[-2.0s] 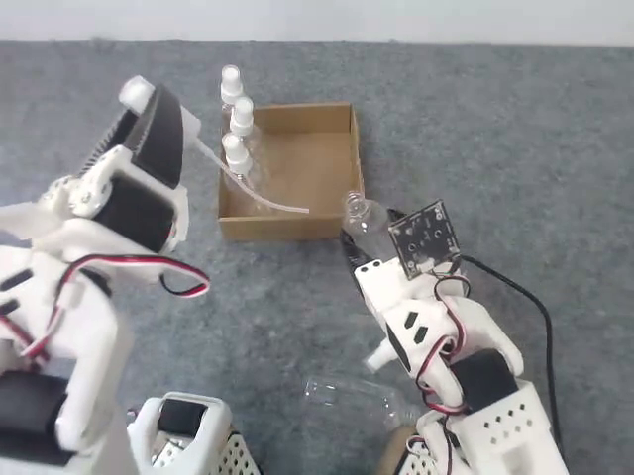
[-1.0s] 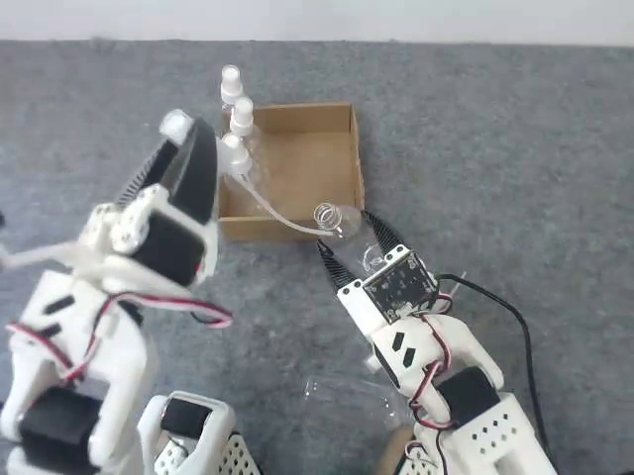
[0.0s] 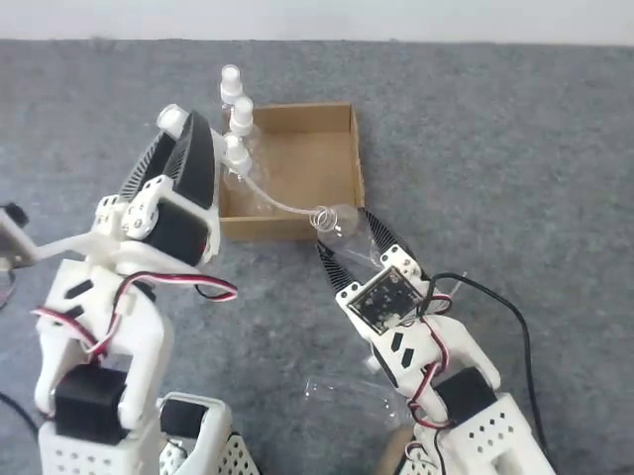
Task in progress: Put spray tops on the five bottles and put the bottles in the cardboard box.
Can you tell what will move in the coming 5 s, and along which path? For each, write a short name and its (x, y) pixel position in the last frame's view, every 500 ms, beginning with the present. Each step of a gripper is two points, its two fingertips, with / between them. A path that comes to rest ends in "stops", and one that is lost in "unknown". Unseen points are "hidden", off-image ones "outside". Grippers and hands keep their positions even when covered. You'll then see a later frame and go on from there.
clear plastic bottle: (353, 237) (353, 237) (354, 236) (354, 236) (354, 236) (354, 236) (355, 235) (367, 229) (368, 232) stops
white spray top with tube: (216, 149) (221, 151) (227, 153) (225, 153) (221, 152) (261, 167) (310, 186) (341, 198) (346, 203) (347, 207) (344, 212)
left gripper: (174, 126)/(195, 112) (181, 127)/(202, 114) (187, 129)/(209, 115) (184, 128)/(206, 114) (179, 126)/(200, 112) (226, 138)/(250, 128) (283, 153)/(311, 149) (322, 170)/(350, 174) (329, 178)/(358, 183) (330, 182)/(359, 189) (325, 193)/(354, 200)
right gripper: (317, 240)/(361, 207) (318, 240)/(362, 206) (320, 239)/(363, 206) (320, 238)/(364, 206) (320, 238)/(364, 206) (320, 238)/(364, 205) (322, 238)/(366, 204) (332, 241)/(379, 201) (333, 244)/(378, 203) stops

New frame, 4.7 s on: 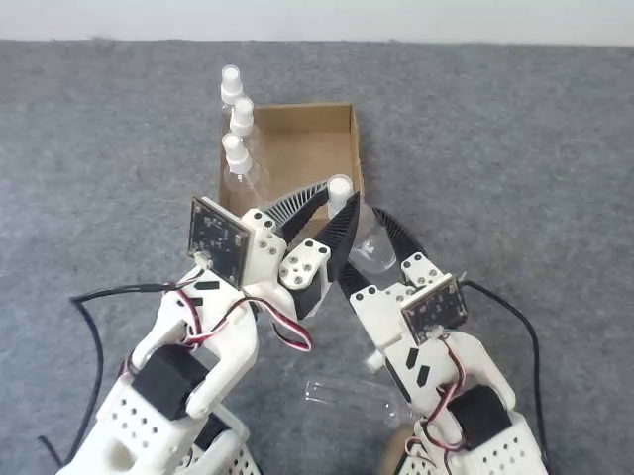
clear plastic bottle: (368, 238) (366, 235) (369, 233) (368, 230) (366, 228) (365, 229) (363, 229) (351, 228) (343, 230) (341, 224) (340, 223)
white spray top with tube: (347, 209) (342, 214) (346, 213) (347, 212) (344, 213) (343, 214) (341, 215) (349, 228) (356, 255) (348, 253) (348, 252)
left gripper: (330, 184)/(359, 192) (322, 198)/(352, 206) (326, 199)/(355, 207) (328, 204)/(359, 213) (322, 222)/(366, 239) (290, 215)/(340, 232) (245, 188)/(304, 201) (273, 184)/(330, 200) (293, 190)/(349, 211) (262, 174)/(320, 189) (166, 179)/(184, 178)
right gripper: (333, 247)/(372, 207) (334, 245)/(376, 207) (336, 244)/(379, 206) (334, 241)/(379, 205) (330, 236)/(377, 204) (328, 236)/(375, 204) (326, 236)/(373, 205) (320, 246)/(366, 210) (317, 247)/(362, 210) stops

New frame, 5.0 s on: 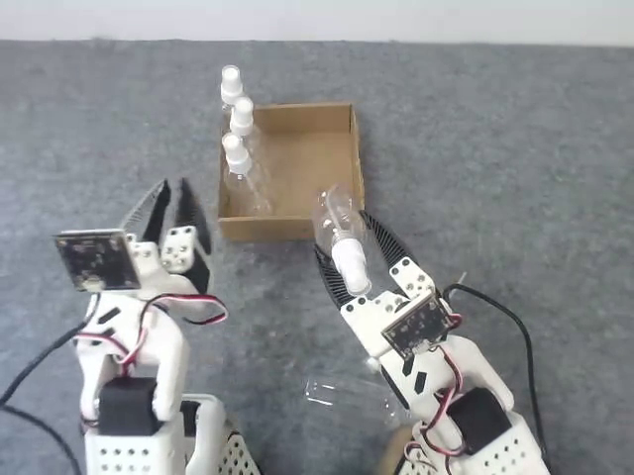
clear plastic bottle: (340, 223) (348, 219) (343, 203) (330, 181) (320, 151) (314, 126) (323, 124) (333, 123) stops
white spray top with tube: (348, 252) (355, 248) (345, 223) (329, 191) (317, 146) (310, 108) (320, 102) (335, 96) (332, 92) stops
left gripper: (166, 179)/(184, 178) (121, 219)/(128, 216) (111, 217)/(117, 215) (103, 216)/(109, 214) stops
right gripper: (315, 244)/(360, 210) (323, 240)/(371, 209) (316, 220)/(364, 187) (304, 194)/(352, 161) (299, 159)/(342, 137) (296, 131)/(336, 118) (302, 134)/(344, 123) (306, 137)/(350, 125) (308, 138)/(355, 125) (318, 151)/(365, 135) (333, 172)/(380, 152)

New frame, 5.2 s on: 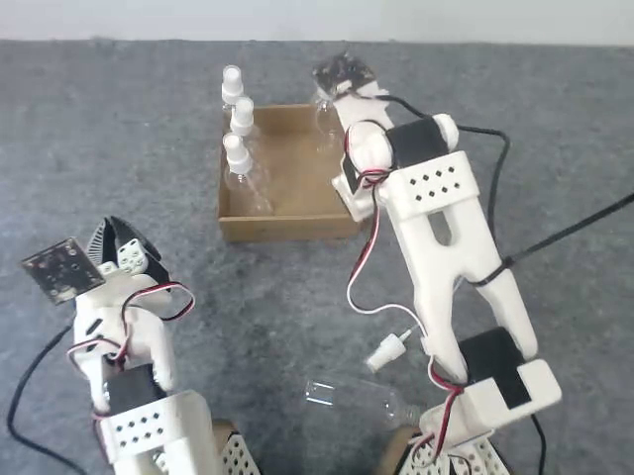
clear plastic bottle: (361, 400) (361, 400) (361, 400) hidden hidden hidden hidden (392, 310) (414, 285) (458, 267) (472, 275)
left gripper: (105, 219)/(112, 217) (105, 219)/(112, 217) (100, 220)/(109, 216) (89, 222)/(101, 215) (77, 225)/(93, 214) stops
right gripper: (339, 180)/(385, 158) (351, 249)/(392, 221) (357, 311)/(389, 276) (352, 364)/(373, 321) (348, 418)/(357, 365) (347, 412)/(357, 371) (347, 378)/(373, 345) (365, 319)/(407, 307) (398, 273)/(439, 281) (448, 249)/(481, 274) (462, 256)/(494, 282)

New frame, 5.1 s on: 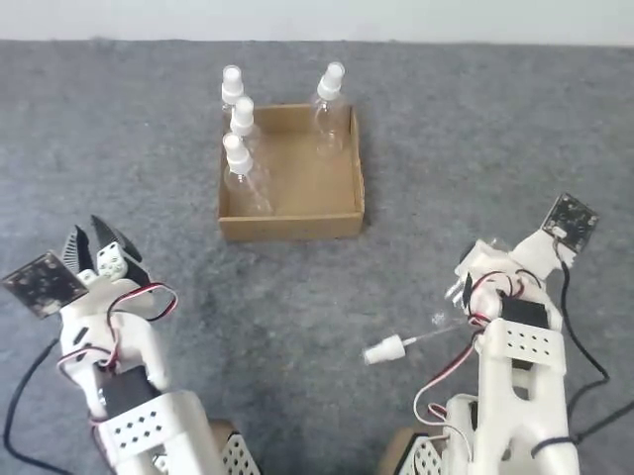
clear plastic bottle: (474, 277) (467, 271) (472, 277) (472, 277) (472, 277) (470, 277) hidden hidden hidden hidden (465, 293)
left gripper: (76, 225)/(92, 215) (76, 225)/(92, 215) (75, 225)/(91, 215) (76, 225)/(92, 214) (76, 225)/(92, 214) (86, 223)/(102, 213) (87, 224)/(103, 214) (91, 221)/(108, 211) stops
right gripper: (463, 258)/(495, 284) (469, 258)/(505, 288) (475, 276)/(520, 278) (475, 296)/(501, 270) (474, 316)/(482, 262) (463, 314)/(472, 262) (454, 314)/(463, 262) (446, 311)/(471, 267) (440, 306)/(483, 277) (439, 300)/(484, 278) (446, 305)/(483, 278)

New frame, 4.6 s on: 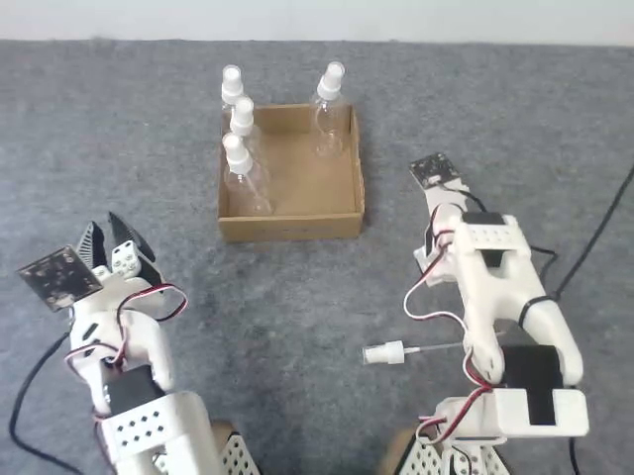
clear plastic bottle: hidden (465, 293) (465, 293) hidden hidden hidden (477, 295) (467, 292) (446, 278) (427, 247) (417, 227)
right gripper: (439, 299)/(483, 278) (448, 307)/(483, 278) (453, 311)/(481, 277) (466, 305)/(495, 274) (466, 305)/(495, 274) (468, 306)/(497, 275) (464, 308)/(496, 277) (449, 302)/(485, 277) (422, 283)/(465, 265) (398, 256)/(446, 239) (386, 230)/(437, 214)

